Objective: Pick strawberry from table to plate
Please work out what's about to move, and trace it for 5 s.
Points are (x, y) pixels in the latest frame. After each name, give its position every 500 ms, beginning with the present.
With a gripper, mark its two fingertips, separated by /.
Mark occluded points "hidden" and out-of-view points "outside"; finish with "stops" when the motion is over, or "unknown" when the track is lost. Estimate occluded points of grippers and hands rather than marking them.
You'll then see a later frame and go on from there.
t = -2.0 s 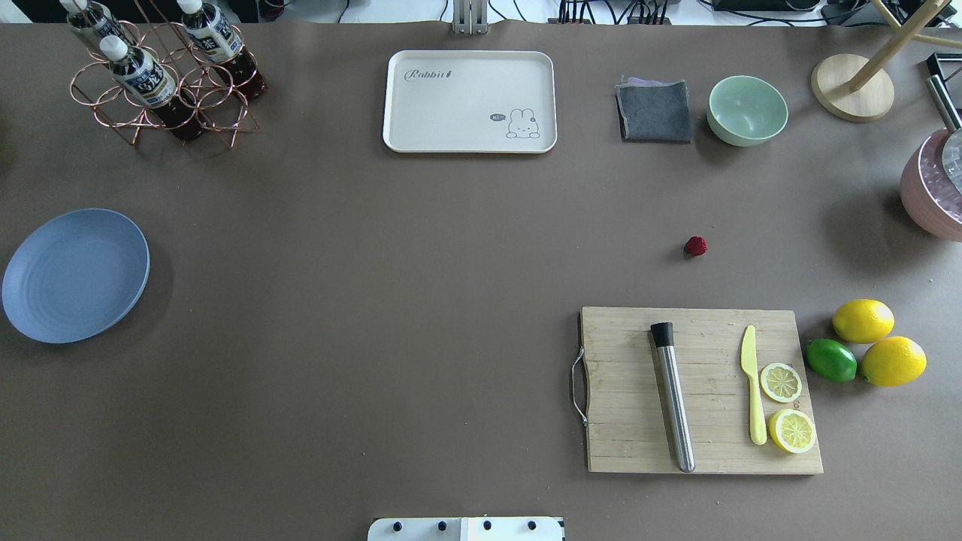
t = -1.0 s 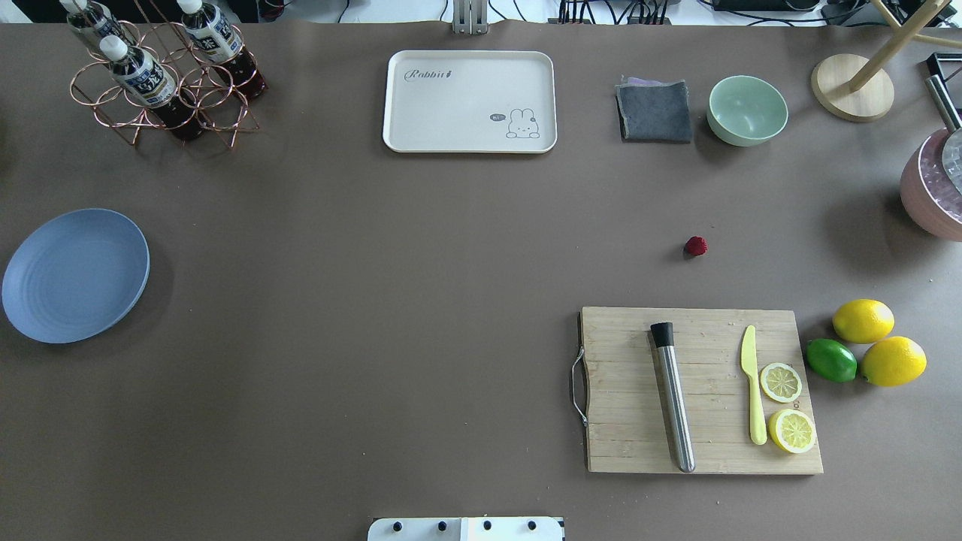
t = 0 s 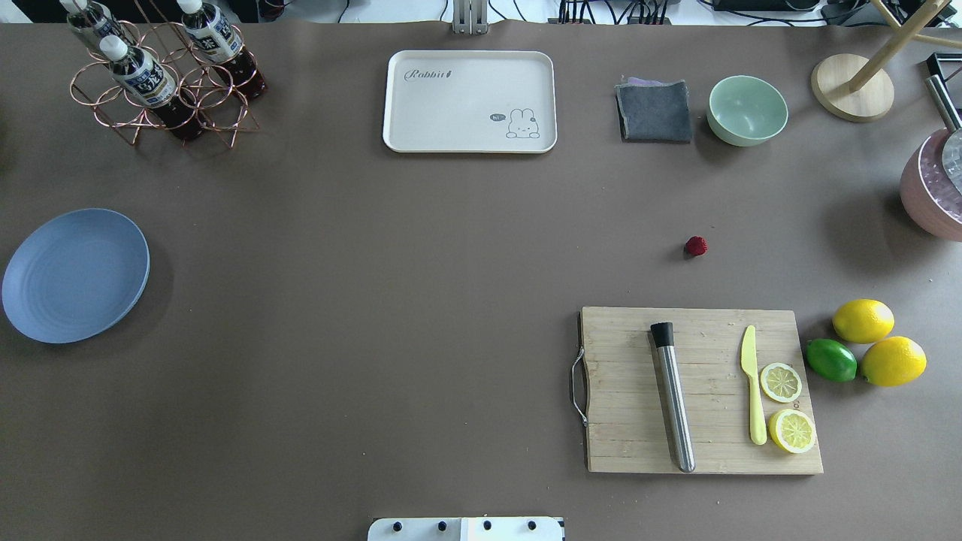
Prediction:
blue plate: (75, 275) (75, 275) (75, 275) (75, 275) (75, 275) (75, 275) (75, 275) (96, 265) (139, 242) (183, 220) (291, 207)
robot's left gripper: outside outside outside outside outside outside/(3, 248) outside/(24, 255) (12, 262)/(38, 265) (35, 259)/(38, 259) (96, 223)/(99, 223) (222, 219)/(224, 218)
robot's right gripper: outside outside outside outside outside (958, 222)/outside (957, 222)/outside (955, 220)/outside (943, 211)/outside (836, 197)/(886, 190) (737, 225)/(786, 221)

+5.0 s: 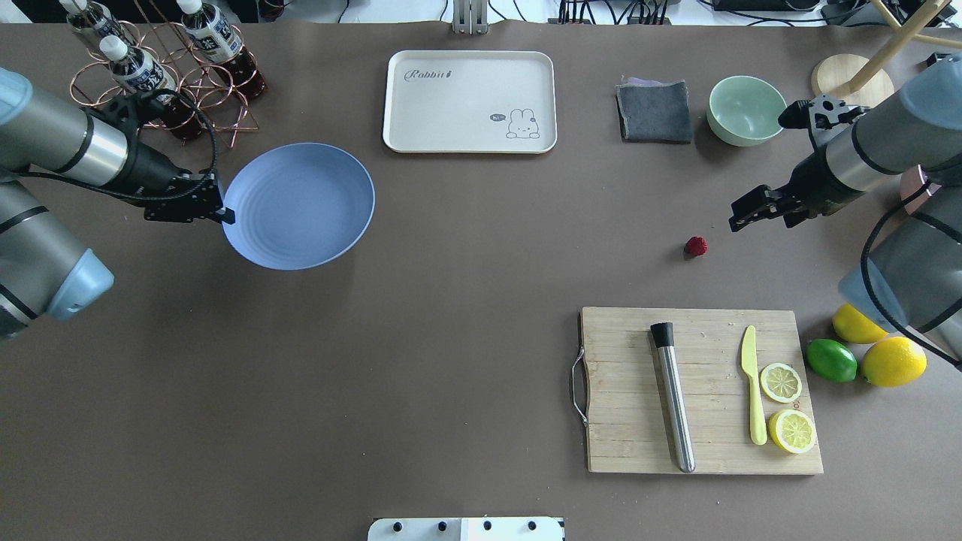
blue plate: (299, 206) (379, 227) (407, 247) (430, 267) (437, 287) stops
red strawberry: (694, 246) (694, 246) (691, 246) (688, 246) (683, 242) (633, 228) (522, 254) (486, 273) (450, 292) (434, 301) (434, 301)
robot's left gripper: (230, 220)/(232, 219) (314, 244)/(316, 243) (341, 256)/(343, 255) (359, 278)/(361, 277) (361, 310)/(388, 299) (317, 292)/(365, 271) (190, 254)/(239, 242) (105, 239)/(153, 231) (74, 234)/(121, 227) (73, 234)/(120, 226) (43, 220)/(92, 214)
robot's right gripper: (732, 227)/(781, 223) (674, 251)/(723, 246) (664, 253)/(708, 247) (669, 246)/(695, 243) (671, 241)/(688, 239) (621, 224)/(639, 223) (511, 251)/(530, 253) (443, 289)/(462, 290) (427, 295)/(445, 297) (420, 283)/(459, 288) (517, 205)/(575, 209)

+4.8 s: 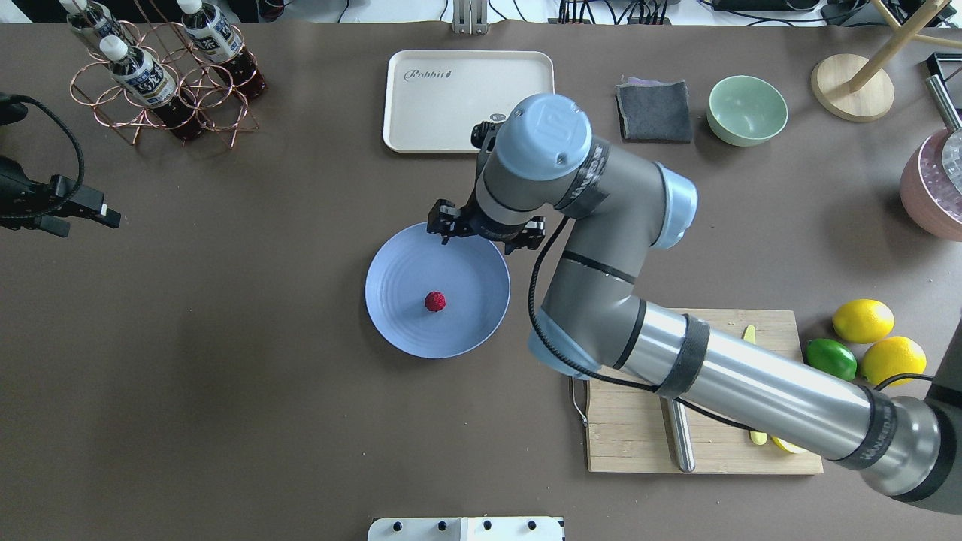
robot's left gripper: (66, 230)/(114, 222) outside/(49, 205) outside outside outside outside outside outside outside outside outside
robot's right gripper: (445, 242)/(502, 251) (618, 166)/(674, 165) (839, 124)/(892, 115) outside outside outside outside outside stops

